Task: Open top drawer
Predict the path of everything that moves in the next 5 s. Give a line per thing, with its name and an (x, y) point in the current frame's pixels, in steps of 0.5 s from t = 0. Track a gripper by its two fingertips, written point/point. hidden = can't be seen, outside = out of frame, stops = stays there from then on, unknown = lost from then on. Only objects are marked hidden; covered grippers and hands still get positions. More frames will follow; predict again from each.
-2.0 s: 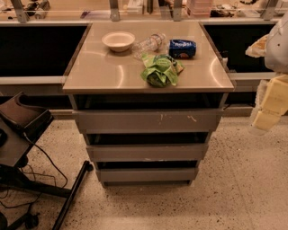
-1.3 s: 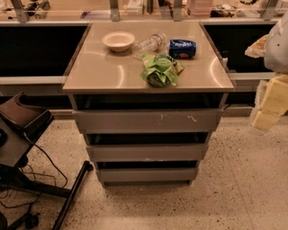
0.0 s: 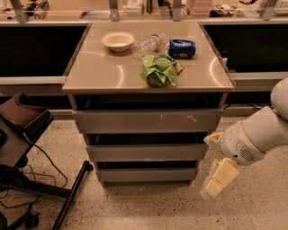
robot gripper: (205, 140)/(204, 196) (204, 132)/(193, 184) (203, 120)/(184, 170) (202, 117)/(180, 167) (197, 108)/(171, 160) (199, 102)/(170, 152) (197, 100)/(167, 151) (199, 96)/(170, 147) (196, 95)/(168, 143) (192, 93)/(166, 139) (189, 94)/(166, 138)

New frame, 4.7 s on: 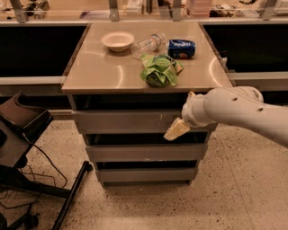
robot gripper: (190, 93)/(166, 137) (189, 94)/(166, 138) (187, 95)/(165, 137) (185, 96)/(164, 135) (184, 97)/(163, 133) (178, 106)/(165, 125) (176, 109)/(166, 124) (176, 111)/(166, 126) (175, 113)/(165, 128) (174, 114)/(165, 129) (175, 115)/(166, 131)

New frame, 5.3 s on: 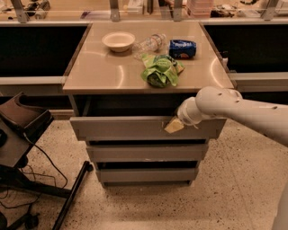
gray drawer: (148, 117) (148, 118) (148, 118) (149, 119) (149, 120) (148, 121) (148, 122) (148, 122) (148, 123) (148, 125) (148, 126)
robot gripper: (175, 115)/(166, 131) (174, 116)/(166, 132) (174, 116)/(166, 132) (174, 118)/(167, 134) (173, 119)/(167, 135) (173, 120)/(166, 136) (172, 123)/(166, 139) (173, 123)/(167, 139) (173, 124)/(167, 141) (173, 127)/(168, 144) (173, 130)/(168, 147)

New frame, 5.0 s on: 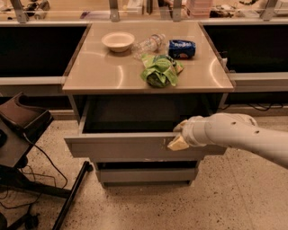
gray drawer: (148, 126) (148, 127) (148, 127) (149, 128) (149, 129) (149, 129) (149, 129) (149, 130) (149, 131) stops
robot gripper: (173, 130)/(168, 147) (174, 131)/(169, 148) (174, 132)/(169, 149) (175, 134)/(169, 151) (175, 135)/(169, 152) (175, 136)/(170, 153) (175, 136)/(170, 153) (176, 137)/(170, 155) (176, 138)/(170, 156) (176, 139)/(170, 157) (176, 141)/(170, 159)

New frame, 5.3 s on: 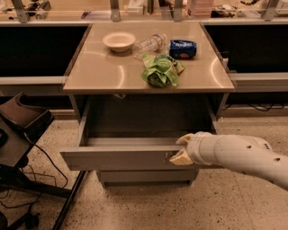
gray drawer: (149, 133) (149, 134) (149, 135) (149, 136) (149, 138) (149, 139) (149, 139) stops
robot gripper: (176, 142)/(170, 160) (176, 144)/(170, 162) (176, 146)/(170, 164) (177, 148)/(170, 166) (177, 150)/(171, 169) (178, 152)/(171, 170) (178, 153)/(171, 172) (178, 155)/(171, 173) stops

